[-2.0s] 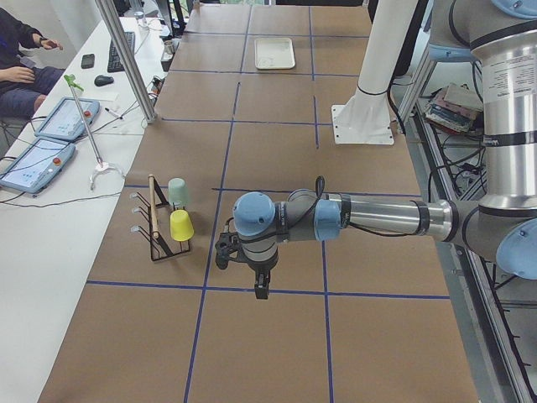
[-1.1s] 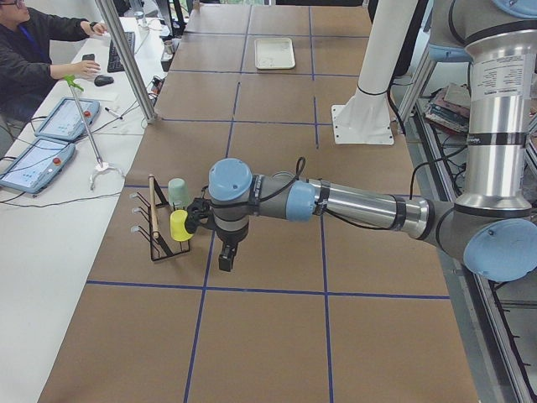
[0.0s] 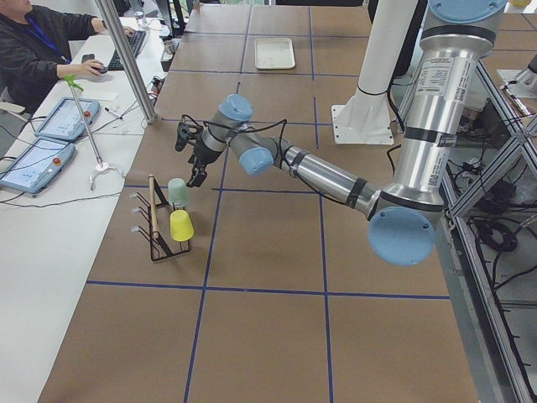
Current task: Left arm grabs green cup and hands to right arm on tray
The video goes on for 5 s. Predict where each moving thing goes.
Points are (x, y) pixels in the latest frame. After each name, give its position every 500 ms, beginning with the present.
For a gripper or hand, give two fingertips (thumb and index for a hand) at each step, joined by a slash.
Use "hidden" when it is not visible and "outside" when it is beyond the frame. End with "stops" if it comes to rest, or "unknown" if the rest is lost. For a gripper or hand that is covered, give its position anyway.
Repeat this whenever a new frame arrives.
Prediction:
pale green cup: (178, 192) (178, 192) (178, 192) (178, 192) (178, 192) (178, 192) (178, 192) (178, 192) (178, 192) (176, 186) (174, 179)
human hand on the left: (93, 65)/(103, 65) (88, 68)/(96, 69) stops
robot's left gripper: (189, 186)/(191, 165) (186, 178)/(186, 160) (182, 185)/(182, 168) (180, 192)/(180, 176) (178, 194)/(179, 178) (178, 198)/(178, 182) (173, 197)/(173, 181) (171, 195)/(171, 179) (173, 198)/(174, 182) (172, 194)/(172, 181) (168, 185)/(169, 173)

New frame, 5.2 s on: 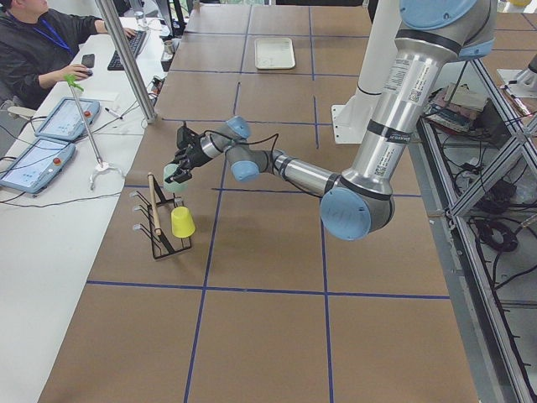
pale green cup: (174, 177) (177, 163) (181, 150) (202, 122) (224, 99) (246, 78) (258, 70) (267, 66) (274, 64) (272, 67) (270, 70)
robot's left gripper: (167, 182)/(168, 169) (169, 171)/(170, 157) (177, 155)/(176, 140) (199, 132)/(196, 117) (217, 98)/(213, 83) (241, 76)/(237, 60) (257, 67)/(255, 52) (267, 67)/(264, 53) (266, 73)/(264, 59) (263, 78)/(260, 65) (263, 79)/(260, 65)
robot's right gripper: (285, 3)/outside (283, 2)/outside (274, 3)/outside (261, 12)/(261, 9) (253, 26)/(254, 27) (266, 28)/(265, 36) (277, 23)/(276, 38) (290, 26)/(289, 46) (287, 28)/(289, 48) (278, 37)/(282, 56) (274, 42)/(278, 61)

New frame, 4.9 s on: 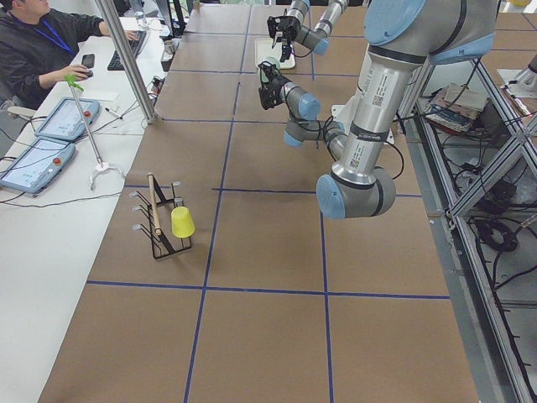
human hand on the right: (129, 38)/(138, 37) (120, 44)/(127, 45) (112, 51)/(117, 53) stops
robot's right gripper: (276, 41)/(280, 59) (271, 46)/(275, 64) (270, 44)/(274, 63) (270, 44)/(273, 63) (269, 44)/(273, 63) (270, 44)/(273, 63) (270, 46)/(273, 62) (270, 50)/(272, 61) (271, 53)/(272, 62) (271, 56)/(273, 62) (272, 57)/(273, 61)

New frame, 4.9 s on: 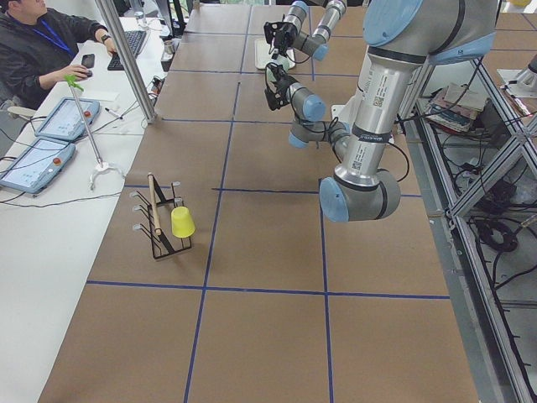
pale green cup: (275, 72) (275, 72) (275, 71) (276, 68) (278, 62) (272, 56) (267, 50) (264, 45) (266, 43) stops
human hand on the left: (85, 69)/(92, 71) (85, 69)/(92, 71) (85, 69)/(92, 71) (81, 66)/(88, 68) (76, 61)/(82, 65) (63, 75)/(68, 78) (51, 88)/(54, 92) (43, 97)/(46, 100) stops
human hand on the right: (110, 51)/(115, 54) (110, 51)/(115, 54) (110, 51)/(115, 54) (98, 52)/(105, 55) (82, 52)/(91, 58) (72, 62)/(80, 65) (62, 72)/(68, 73) (55, 78)/(61, 77) stops
robot's left gripper: (272, 78)/(269, 65) (272, 80)/(269, 65) (276, 82)/(271, 63) (269, 80)/(265, 60) (247, 86)/(243, 64) (224, 111)/(220, 87) (211, 152)/(214, 130) (206, 210)/(219, 188) (206, 244)/(221, 219) stops
robot's right gripper: (272, 57)/(273, 61) (272, 59)/(273, 60) (273, 60)/(273, 60) (274, 55)/(274, 56) (274, 52)/(274, 53) (256, 54)/(256, 55) (258, 54)/(258, 54) (265, 40)/(265, 39) (268, 38)/(268, 37) (268, 45)/(268, 44) (270, 48)/(270, 47)

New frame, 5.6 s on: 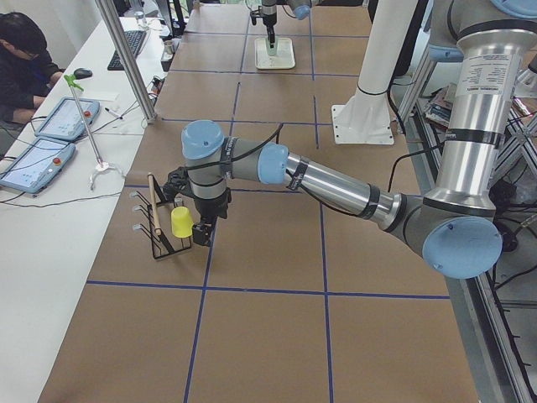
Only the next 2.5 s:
robot's left gripper: (208, 244)/(223, 219) (216, 255)/(230, 229) (234, 272)/(245, 245) (256, 293)/(263, 264) (268, 302)/(273, 272) (271, 304)/(276, 274)
robot's right gripper: (271, 47)/(269, 41) (271, 27)/(267, 18) (282, 8)/(280, 1) (286, 3)/outside stops

